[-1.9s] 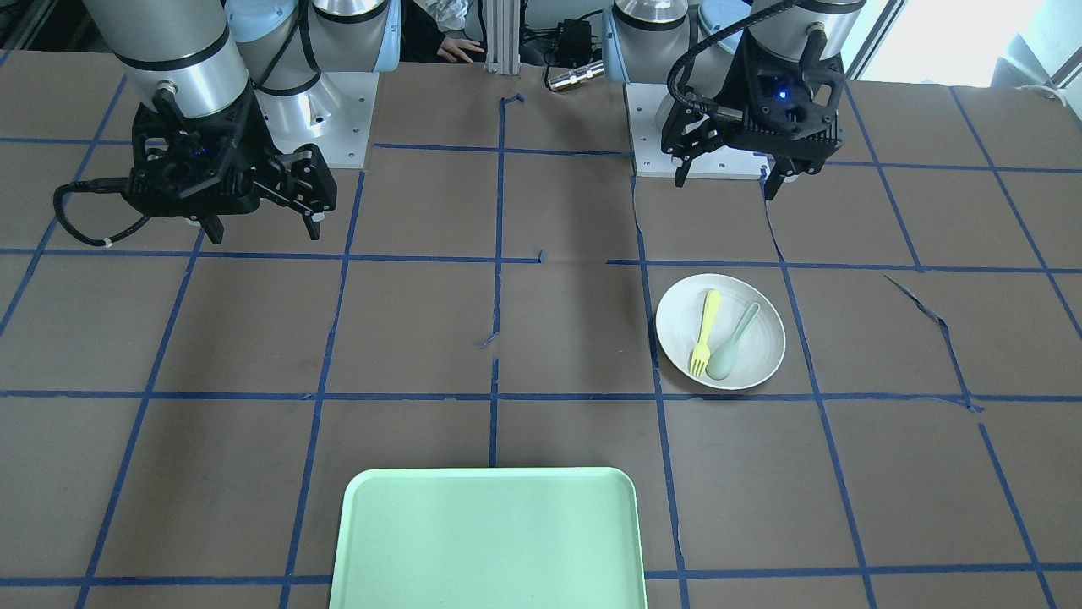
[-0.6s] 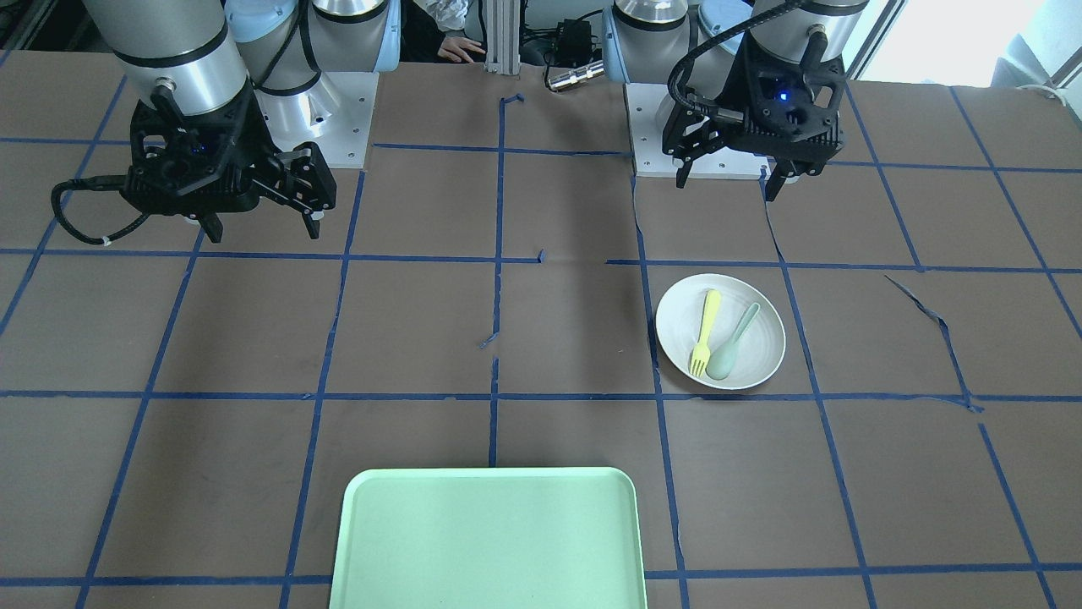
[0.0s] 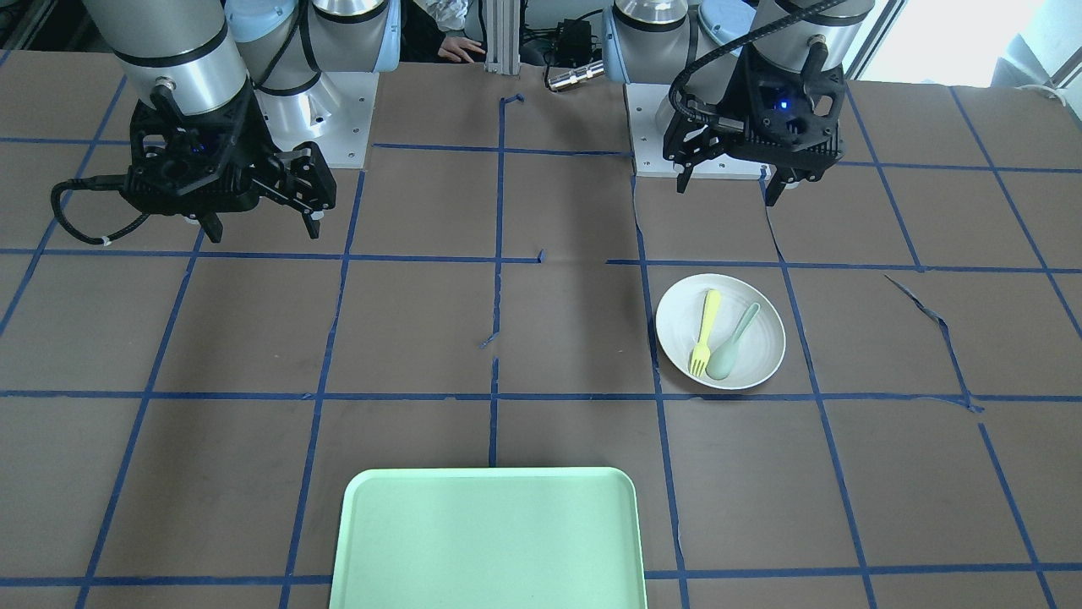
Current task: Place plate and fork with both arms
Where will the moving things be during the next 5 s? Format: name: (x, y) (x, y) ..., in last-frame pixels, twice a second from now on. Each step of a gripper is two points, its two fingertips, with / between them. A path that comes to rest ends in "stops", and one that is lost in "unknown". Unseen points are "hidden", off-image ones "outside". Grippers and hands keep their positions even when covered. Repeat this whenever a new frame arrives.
white round plate: (720, 332) (720, 332) (720, 332) (720, 332) (720, 332) (720, 332) (720, 334) (717, 349) (699, 380) (639, 456) (575, 532)
yellow plastic fork: (705, 333) (705, 333) (705, 333) (705, 333) (705, 333) (705, 333) (704, 336) (701, 352) (683, 383) (623, 458) (561, 539)
pale green spoon: (732, 343) (732, 343) (732, 343) (732, 343) (732, 343) (732, 343) (732, 346) (730, 359) (714, 387) (656, 459) (595, 535)
robot's left gripper: (766, 203)/(685, 191) (768, 205)/(687, 193) (772, 210)/(692, 199) (816, 251)/(746, 243) (830, 321)/(769, 312) (807, 334)/(767, 328) (785, 334)/(775, 333) (777, 338)/(773, 337) (774, 363)/(772, 362) (726, 410)/(724, 410) (639, 507)/(636, 508)

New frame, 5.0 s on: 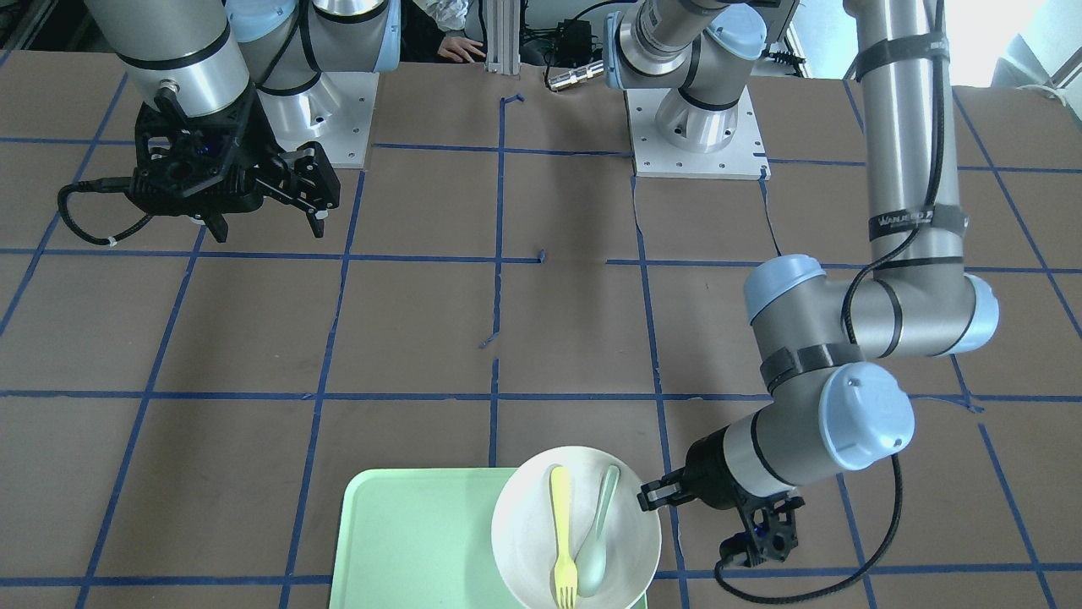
white round plate: (576, 531) (543, 550) (510, 568) (485, 582) stops
yellow plastic fork: (563, 538) (531, 555) (498, 572) (473, 585) stops
pale green spoon: (597, 535) (566, 551) (534, 568) (511, 580) stops
robot's left gripper: (642, 503)/(639, 504) (582, 558)/(579, 559) (553, 556)/(550, 557) (588, 535)/(552, 547) (680, 450)/(612, 463) (725, 307)/(649, 314) (732, 255)/(654, 259) stops
robot's right gripper: (317, 232)/(228, 237) (318, 232)/(229, 237) (318, 232)/(228, 237) (317, 232)/(228, 237) (317, 232)/(228, 237) (315, 234)/(226, 238) (331, 261)/(242, 268) (420, 413)/(337, 423) (477, 526)/(405, 528) (499, 551)/(438, 552) (502, 552)/(455, 554)

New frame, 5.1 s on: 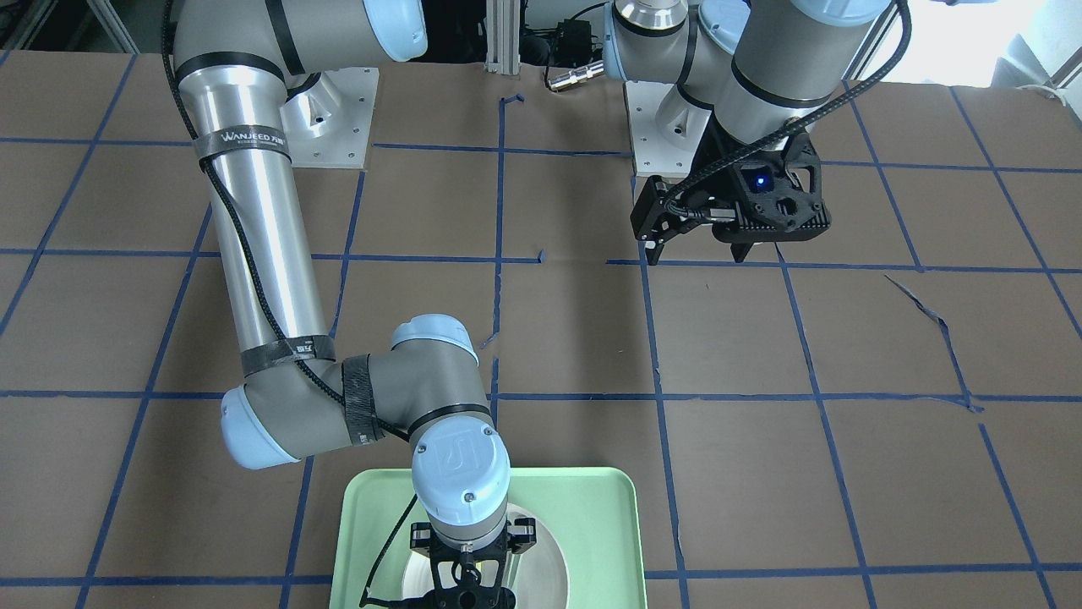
yellow plastic fork: (473, 585) (472, 583) (470, 581) (415, 584) hidden hidden hidden (380, 572) stops
robot's right gripper: (500, 551)/(458, 553) (491, 547)/(465, 549) (486, 546)/(468, 548) (441, 558)/(422, 560) (389, 549)/(370, 551) (390, 532)/(370, 534) (394, 502)/(332, 508) (342, 348)/(253, 352) (316, 237)/(224, 237) (324, 215)/(236, 215) (324, 215)/(237, 215)

